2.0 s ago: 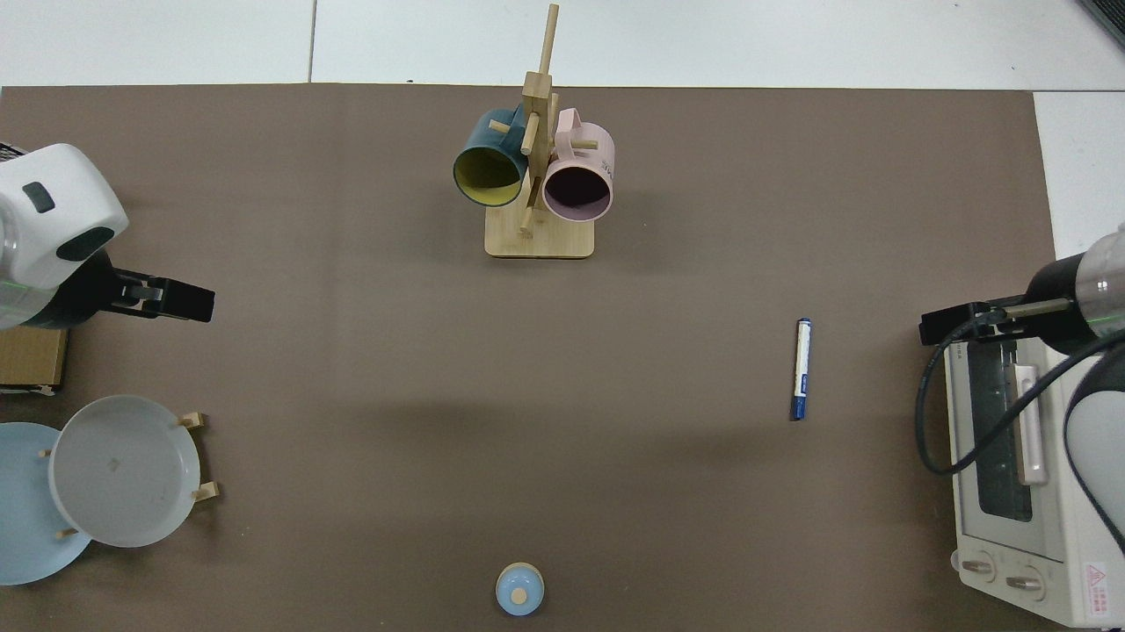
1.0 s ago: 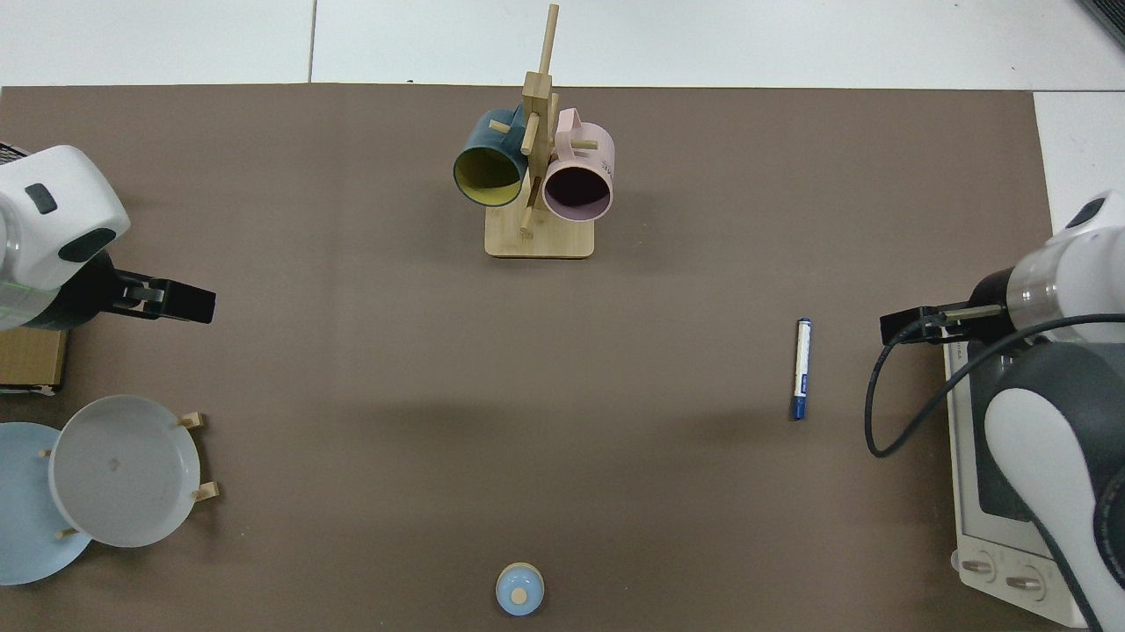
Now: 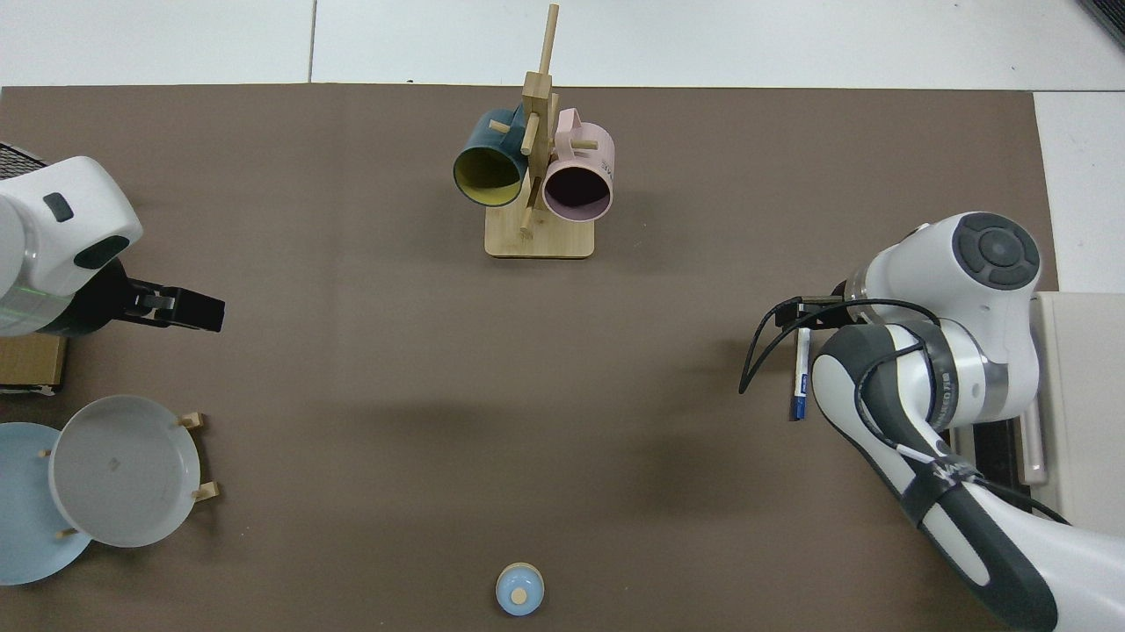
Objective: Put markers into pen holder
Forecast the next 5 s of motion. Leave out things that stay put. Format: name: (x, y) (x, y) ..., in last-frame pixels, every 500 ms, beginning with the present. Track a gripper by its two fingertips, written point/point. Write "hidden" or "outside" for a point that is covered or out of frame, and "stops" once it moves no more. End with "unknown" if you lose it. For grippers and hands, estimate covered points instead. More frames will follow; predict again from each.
white marker with blue cap: (802, 369) (802, 369) (806, 370) (802, 369) (758, 360) (683, 367) (650, 366) (585, 362) (529, 360) (506, 368) (497, 376)
robot's left gripper: (215, 321)/(126, 310) (218, 324)/(129, 313) (218, 325)/(130, 314) (224, 323)/(136, 311) (228, 327)/(146, 294) (250, 344)/(194, 281) (309, 364)/(279, 283) (404, 406)/(396, 315) (446, 429)/(445, 338) (457, 428)/(453, 345) (461, 416)/(457, 358)
robot's right gripper: (852, 328)/(788, 324) (833, 339)/(783, 334) (819, 343)/(800, 341) (806, 336)/(796, 334) (786, 332)/(775, 327) (709, 345)/(700, 335) (644, 368)/(639, 354) (587, 365)/(585, 350) (561, 367)/(559, 352) (545, 378)/(544, 362) (536, 387)/(534, 372)

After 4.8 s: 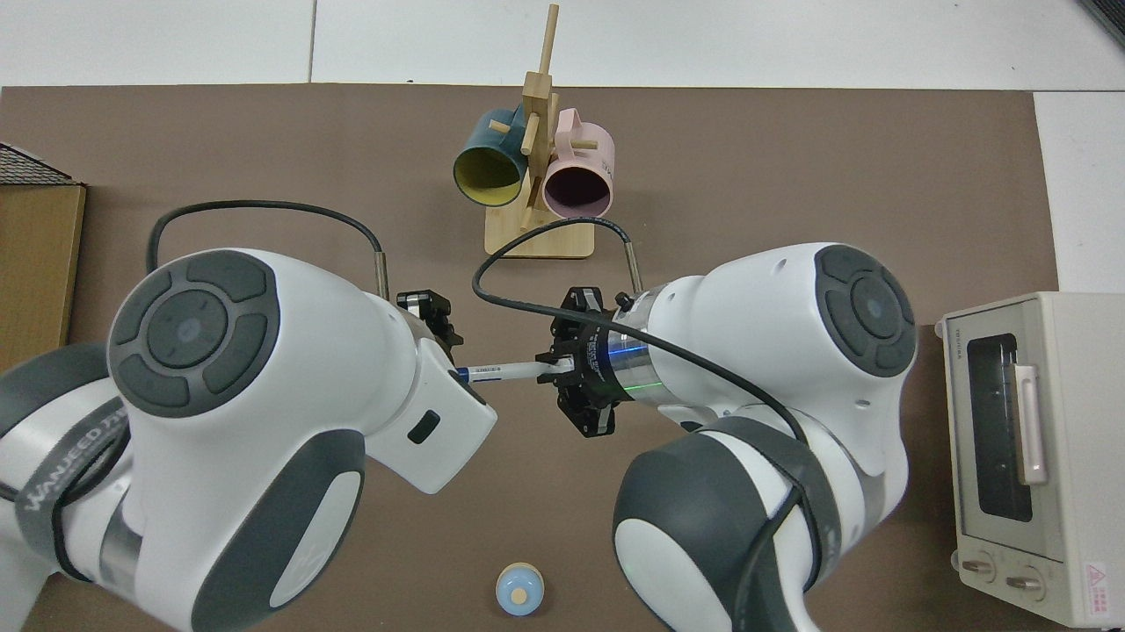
white marker with blue cap: (499, 372) (494, 381) (496, 381) (496, 381) (485, 376) (434, 367) (301, 344) (147, 325) (45, 303) hidden hidden
robot's left gripper: (460, 425)/(455, 348) (461, 403)/(459, 374) (460, 397)/(458, 380) (452, 395)/(450, 379) (444, 392)/(442, 376) (361, 380)/(358, 364) (204, 357)/(200, 341) (77, 338)/(75, 321) outside outside outside
robot's right gripper: (535, 387)/(534, 372) (536, 387)/(534, 372) (540, 404)/(532, 358) (651, 420)/(605, 346) (865, 377)/(787, 342) (948, 317)/(862, 310) (971, 298)/(887, 289) (978, 298)/(893, 288) (997, 344)/(909, 343) (1003, 328)/(914, 329) (1004, 321)/(915, 321)

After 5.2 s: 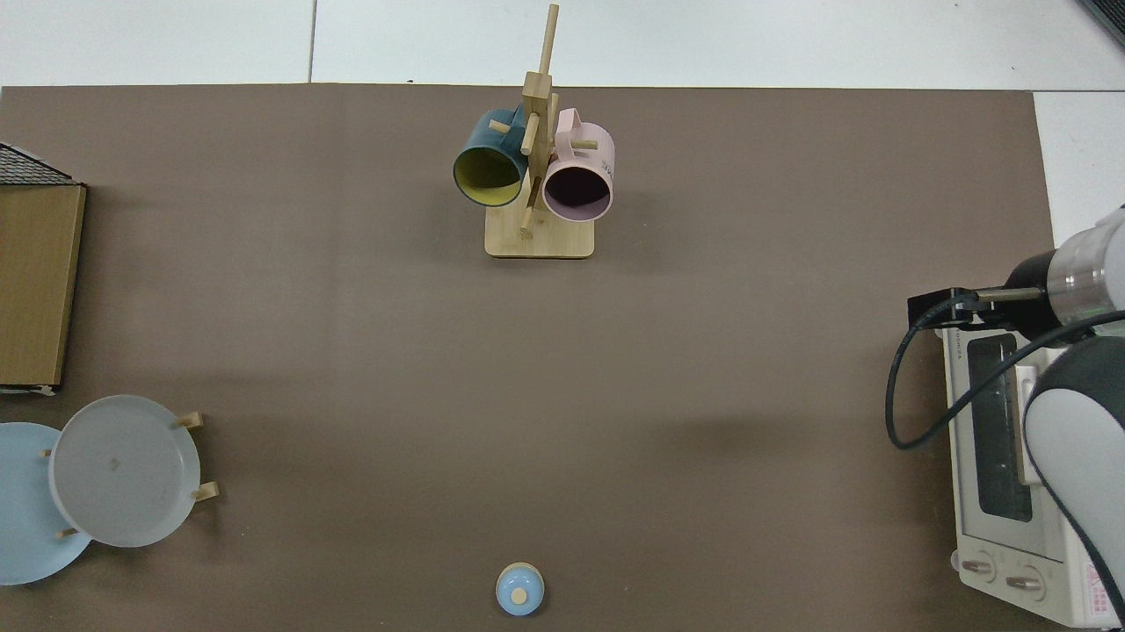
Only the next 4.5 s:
robot's left gripper: outside outside outside outside outside (8, 284)/outside (153, 286)/(63, 252) (173, 293)/(77, 275) (186, 295)/(90, 282) (195, 295)/(98, 281)

